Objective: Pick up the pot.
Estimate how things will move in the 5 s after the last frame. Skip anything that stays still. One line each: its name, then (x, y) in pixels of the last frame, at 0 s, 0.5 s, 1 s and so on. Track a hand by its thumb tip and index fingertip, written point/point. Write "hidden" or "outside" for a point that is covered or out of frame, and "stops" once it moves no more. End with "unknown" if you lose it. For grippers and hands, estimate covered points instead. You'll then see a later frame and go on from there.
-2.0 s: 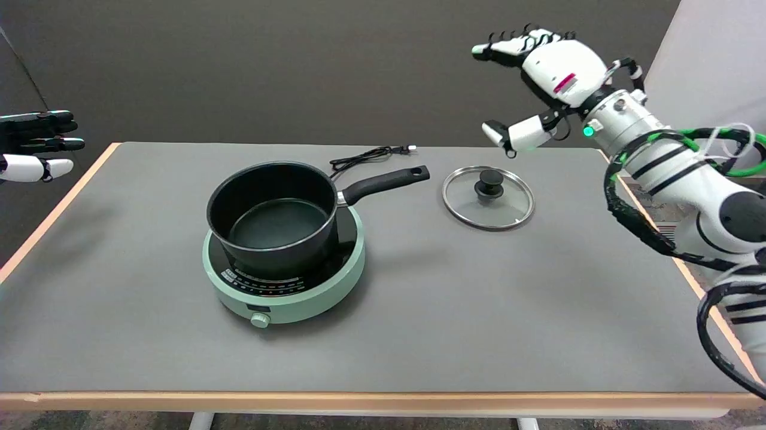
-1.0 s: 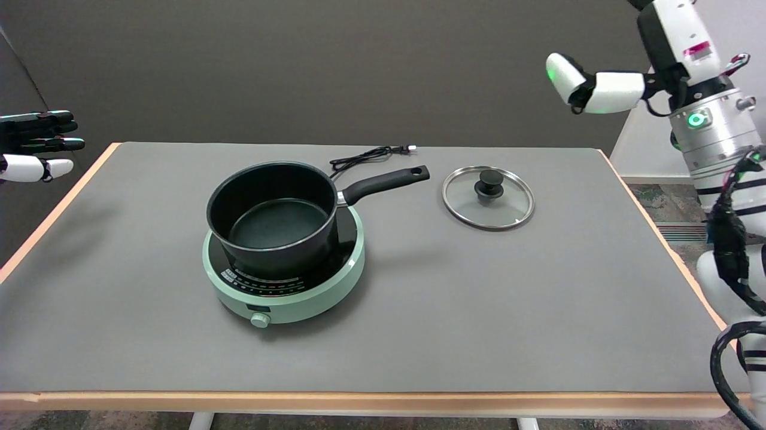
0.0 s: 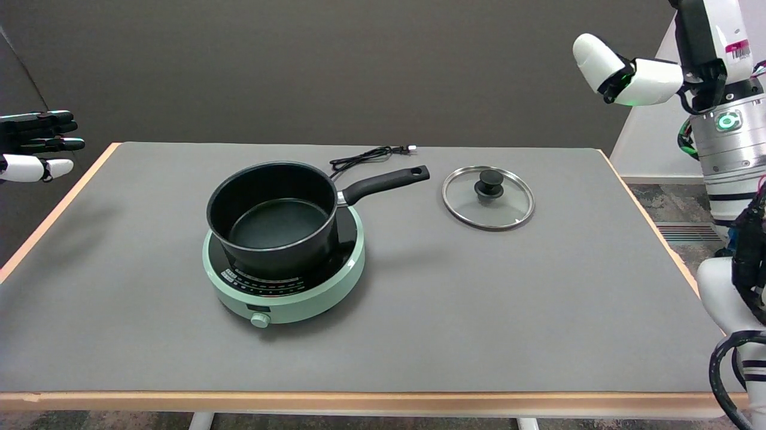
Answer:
right robot hand: (580, 37)/(616, 0) (577, 37)/(608, 0) (551, 60)/(578, 0) (526, 81)/(543, 0) (503, 98)/(513, 7) (489, 109)/(494, 16) (507, 193)/(503, 0) (497, 220)/(482, 18) (467, 241)/(437, 62) (440, 254)/(400, 100) (425, 251)/(385, 106)

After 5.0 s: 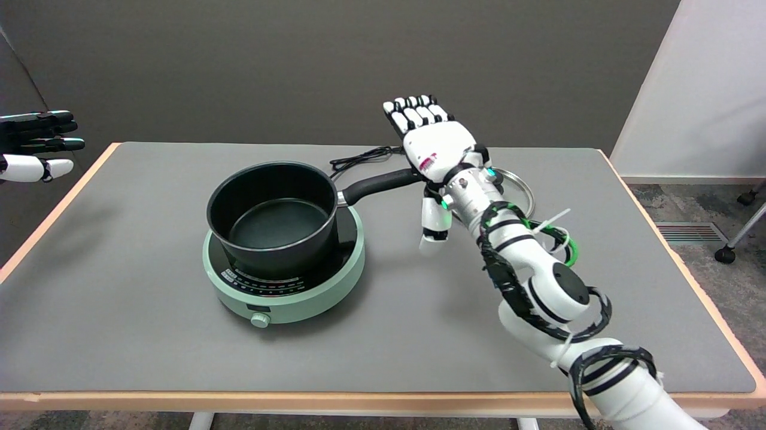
right robot hand: (425, 251)/(385, 106) (410, 247)/(364, 108) (395, 243)/(343, 111) (383, 240)/(326, 113) (383, 239)/(329, 117) (383, 239)/(332, 121) (382, 237)/(336, 121) (383, 235)/(338, 121) (383, 234)/(342, 130) (382, 233)/(345, 139) (381, 232)/(349, 147)

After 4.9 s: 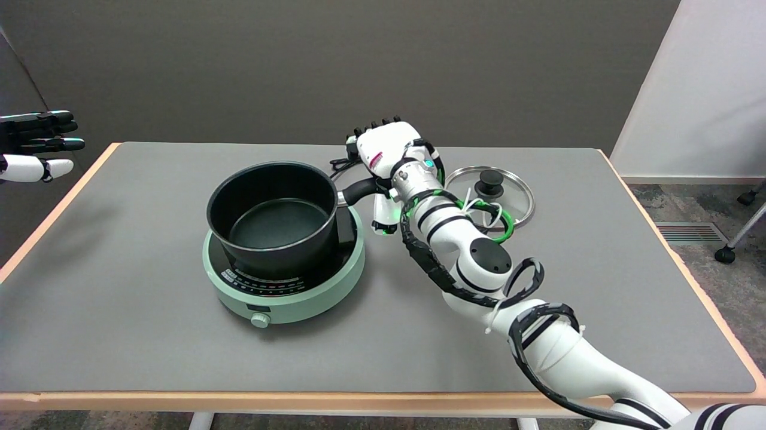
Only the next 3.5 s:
black saucepan: (280, 217) (280, 217) (280, 217) (281, 216) (282, 214) (284, 198) (287, 186) (290, 175)
right robot hand: (382, 232)/(348, 146) (380, 234)/(353, 154) (377, 231)/(358, 164) (374, 226)/(361, 176) (371, 219)/(364, 181) (364, 202)/(367, 185) (363, 198)/(370, 184) (368, 186)/(376, 171)

